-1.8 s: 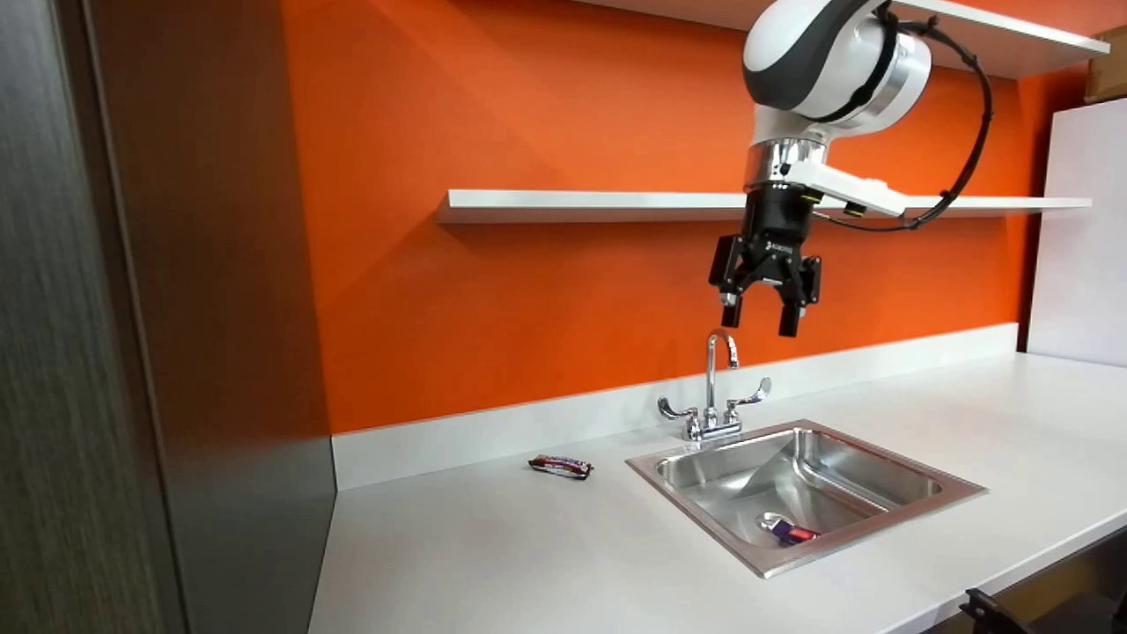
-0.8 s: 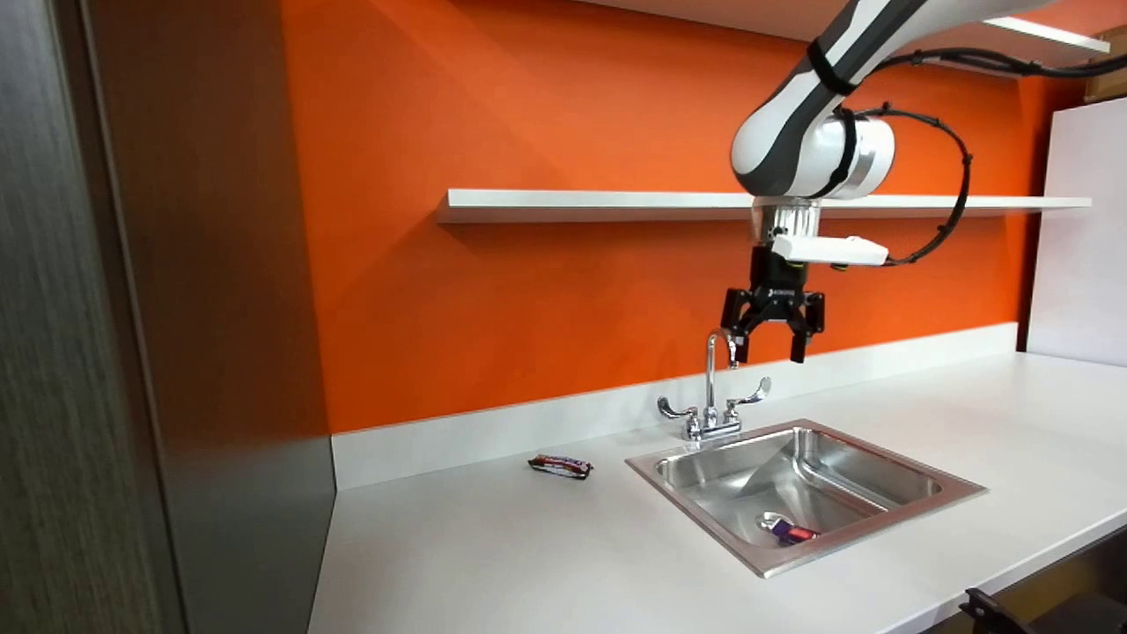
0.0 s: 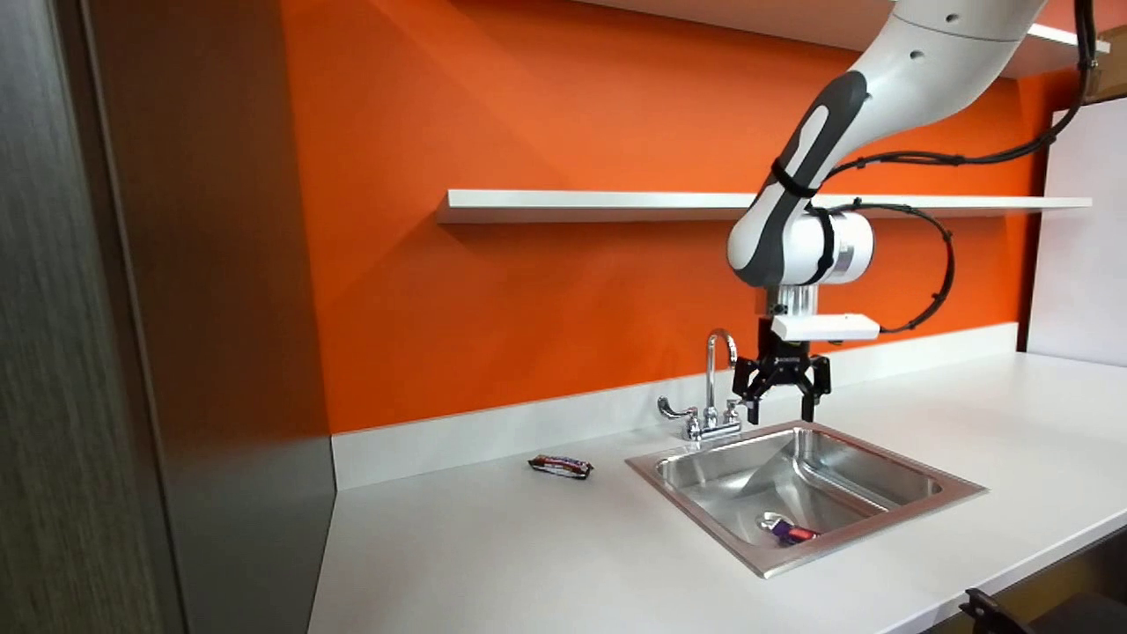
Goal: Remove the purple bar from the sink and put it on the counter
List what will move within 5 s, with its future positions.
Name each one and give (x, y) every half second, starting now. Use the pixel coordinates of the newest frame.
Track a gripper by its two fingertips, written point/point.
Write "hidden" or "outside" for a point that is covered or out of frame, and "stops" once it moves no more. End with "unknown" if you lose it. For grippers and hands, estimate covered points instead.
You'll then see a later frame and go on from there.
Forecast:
gripper: (804, 420)/(756, 423) (815, 457)/(768, 463) (828, 480)/(780, 486) (846, 496)/(798, 502) (851, 499)/(802, 505) (850, 499)/(802, 505) (854, 508)/(809, 518) (852, 513)/(809, 526) (841, 518)/(803, 534) (836, 521)/(802, 539) (825, 521)/(793, 540)

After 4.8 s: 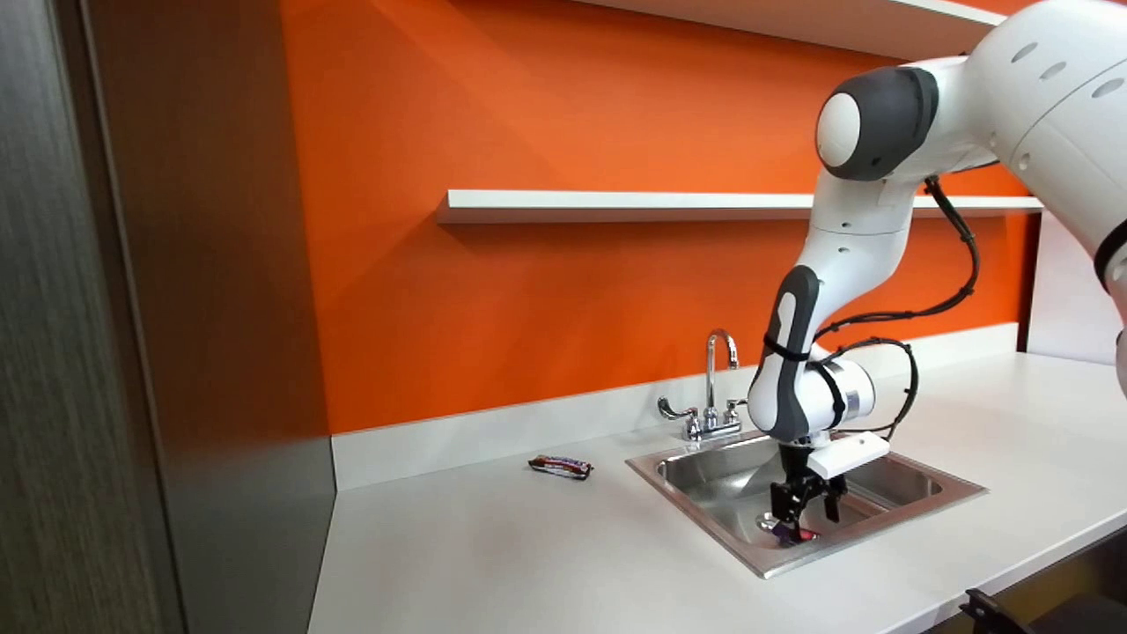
purple protein bar: (801, 537) (801, 537) (801, 537) (803, 537) (807, 537) (808, 531) (803, 511) (791, 488) (772, 468) (724, 486) (691, 531)
gripper: (830, 520)/(798, 539) (820, 525)/(789, 544) (820, 528)/(789, 547) (818, 534)/(794, 549) (810, 539)/(798, 548) (809, 537)/(797, 545) (794, 507)/(782, 514) (781, 480)/(768, 486) (762, 460)/(750, 467) (711, 479)/(700, 489) (678, 529)/(669, 541)

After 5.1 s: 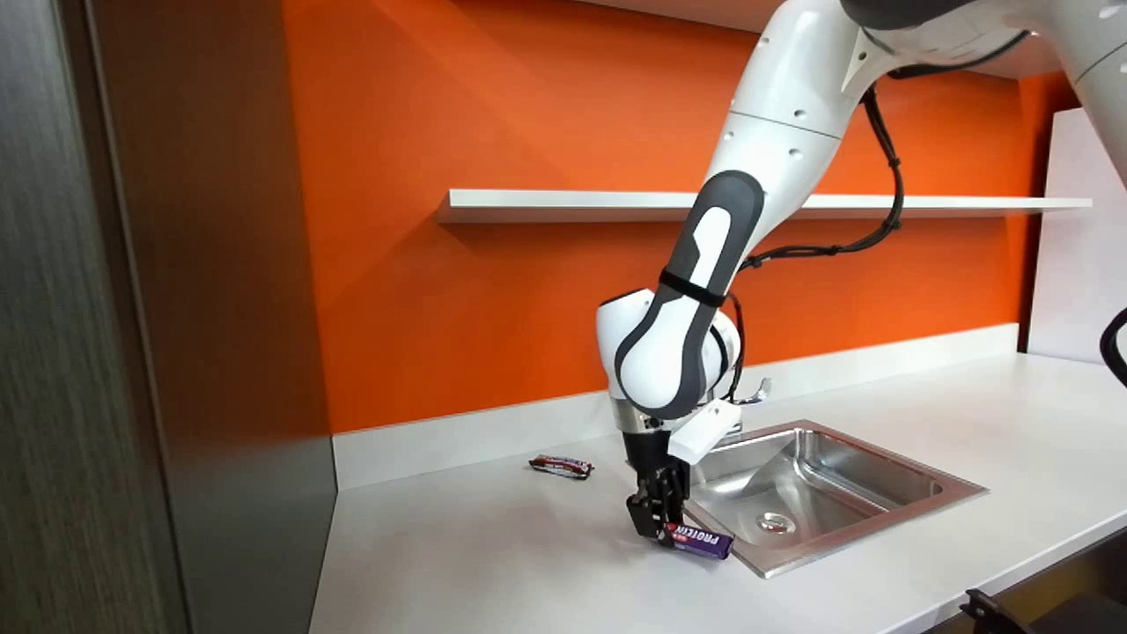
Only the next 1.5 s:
gripper: (676, 533)/(667, 546) (673, 519)/(653, 546) (683, 500)/(647, 525) (728, 491)/(681, 512)

